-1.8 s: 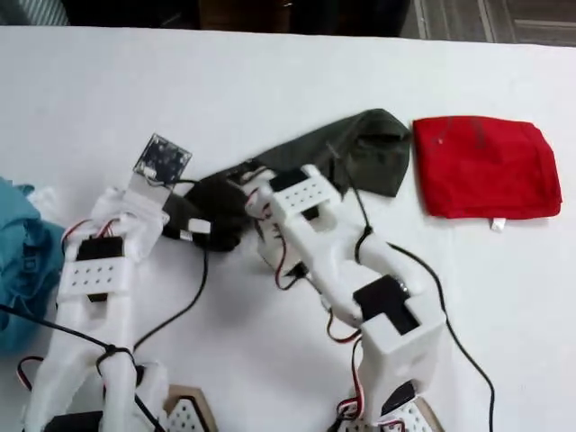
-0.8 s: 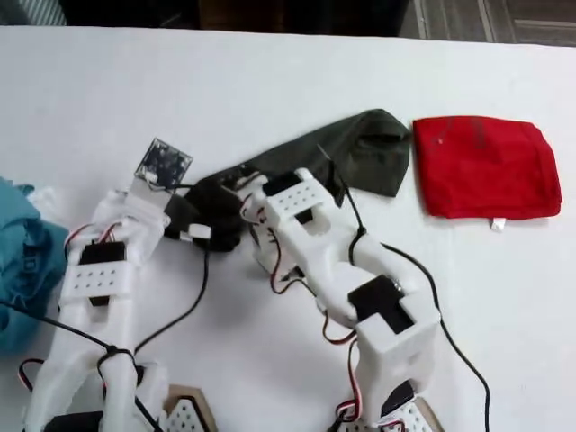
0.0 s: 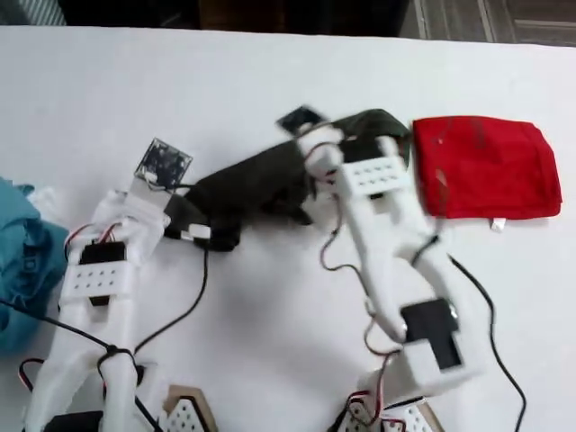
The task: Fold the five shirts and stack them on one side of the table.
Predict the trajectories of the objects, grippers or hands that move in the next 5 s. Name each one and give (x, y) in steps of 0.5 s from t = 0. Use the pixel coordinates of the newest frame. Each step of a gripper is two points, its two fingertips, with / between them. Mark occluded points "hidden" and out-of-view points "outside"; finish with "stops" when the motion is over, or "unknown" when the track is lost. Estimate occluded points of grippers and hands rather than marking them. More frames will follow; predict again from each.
dark green T-shirt: (291, 175) (292, 170) (306, 157) (304, 212) (303, 268) (300, 312) (299, 276) (300, 197) (296, 203) (292, 224) (290, 239)
left gripper: (176, 224)/(182, 229) (157, 193)/(164, 198) (104, 138)/(112, 144) (74, 155)/(84, 160) (43, 173)/(56, 176) (15, 201)/(29, 202) (23, 188)/(36, 190) (94, 115)/(103, 121) (152, 109)/(159, 114) (157, 152)/(164, 158) (156, 205)/(161, 211)
right gripper: (323, 189)/(330, 185) (415, 158)/(424, 155) (506, 113)/(518, 112) (530, 183)/(540, 183) (554, 252)/(562, 254) (567, 305)/(574, 309) (549, 213)/(561, 215) (491, 52)/(502, 51) (429, 80)/(438, 79) (411, 138)/(419, 137) (415, 181)/(423, 180)

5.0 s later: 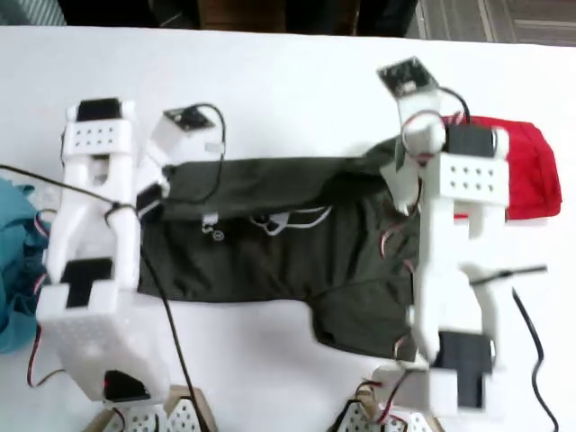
dark green T-shirt: (290, 239) (289, 247) (289, 250) (289, 252) (290, 253) (290, 253) (290, 253) (290, 253) (290, 252) (289, 249) (287, 247)
left gripper: (156, 205)/(161, 211) (148, 260)/(154, 266) (148, 274)/(154, 279) (148, 288)/(154, 293) (148, 292)/(154, 298) (148, 293)/(154, 298) (128, 252)/(146, 262) (118, 206)/(146, 218) (154, 189)/(174, 196) (155, 183)/(161, 187) (145, 180)/(154, 184)
right gripper: (415, 181)/(423, 180) (420, 268)/(428, 267) (417, 287)/(425, 285) (415, 305)/(422, 303) (413, 319)/(420, 317) (408, 327)/(415, 324) (414, 317)/(431, 307) (413, 281)/(441, 270) (406, 205)/(434, 201) (384, 205)/(402, 199) (392, 197)/(402, 194)

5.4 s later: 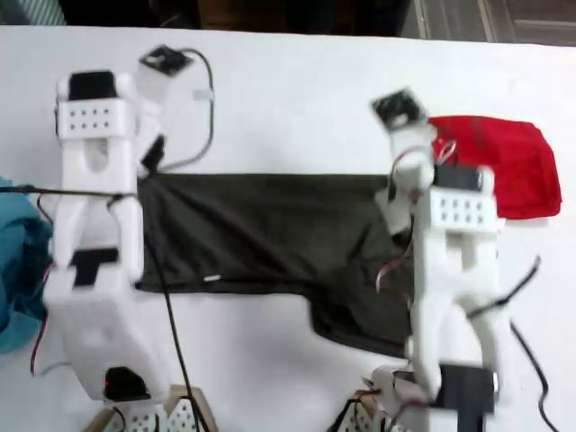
dark green T-shirt: (287, 247) (287, 247) (287, 247) (287, 247) (287, 247) (286, 244) (284, 239) (280, 229) stops
left gripper: (131, 175)/(149, 179) (148, 268)/(169, 278) (143, 269)/(165, 278) stops
right gripper: (397, 206)/(417, 199) (337, 317)/(355, 298) (330, 327)/(348, 305) (325, 338)/(343, 314) (332, 343)/(337, 336) (345, 323)/(350, 316) (347, 292)/(353, 285) (352, 231)/(357, 225) (359, 198)/(364, 192) (370, 185)/(381, 172) (339, 226)/(358, 209)

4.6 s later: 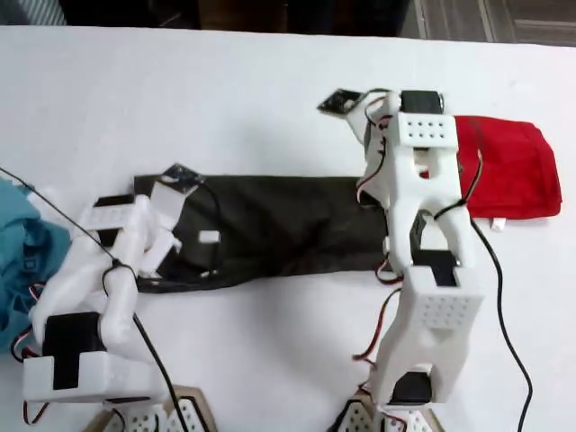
dark green T-shirt: (278, 228) (278, 229) (278, 230) (278, 230) (278, 230) (267, 230) (255, 230) (266, 228) (309, 225) (329, 225) (329, 228)
left gripper: (140, 269)/(162, 278) (140, 269)/(162, 278) (140, 269)/(162, 278) (109, 242)/(144, 244) (119, 232)/(154, 236) (121, 229)/(135, 232) (115, 215)/(122, 218) (183, 188)/(190, 192) (305, 190)/(311, 196) (360, 204)/(366, 212) (342, 195)/(356, 212)
right gripper: (372, 183)/(384, 168) (330, 237)/(351, 220) (330, 236)/(354, 220) (369, 220)/(395, 205) (372, 223)/(397, 207) (394, 230)/(422, 217) (402, 267)/(430, 258) (437, 289)/(464, 291) (469, 332)/(494, 341) (473, 336)/(498, 347) (470, 336)/(494, 347)

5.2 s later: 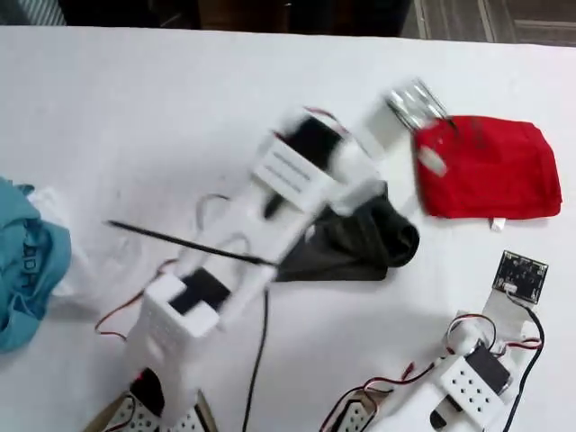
dark green T-shirt: (329, 229) (329, 229) (329, 229) (329, 229) (329, 229) (329, 229) (330, 229) (331, 230) (332, 235) (332, 242) (332, 243)
left gripper: (335, 192)/(352, 212) (172, 167)/(194, 178) (123, 233)/(148, 240) (124, 269)/(150, 273) stops
right gripper: (468, 337)/(492, 347) (445, 307)/(473, 311) (371, 224)/(400, 219) (297, 200)/(324, 188) (284, 221)/(309, 209) (300, 221)/(320, 210) (286, 211)/(310, 199) (297, 225)/(308, 219) (317, 241)/(327, 235) (345, 239)/(364, 231) (375, 212)/(398, 206)

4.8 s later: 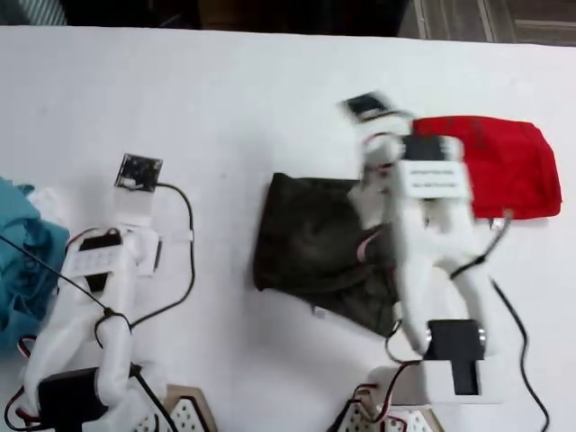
dark green T-shirt: (332, 243) (332, 243) (332, 243) (333, 238) (334, 231) (335, 226) stops
left gripper: (124, 267)/(150, 272) (124, 267)/(150, 271) (124, 266)/(150, 271) (124, 266)/(150, 271) (124, 266)/(150, 271) (123, 259)/(149, 264) (198, 180)/(222, 186) (280, 186)/(305, 193) (278, 182)/(289, 186) (240, 172)/(251, 173) (151, 162)/(173, 156)
right gripper: (370, 212)/(396, 204) (383, 213)/(402, 209) (397, 214)/(407, 213) (399, 197)/(407, 197) (398, 176)/(406, 176) (399, 162)/(409, 161) (420, 185)/(444, 184) (401, 211)/(429, 212) (402, 210)/(430, 211) (388, 202)/(417, 201) (358, 224)/(387, 219)

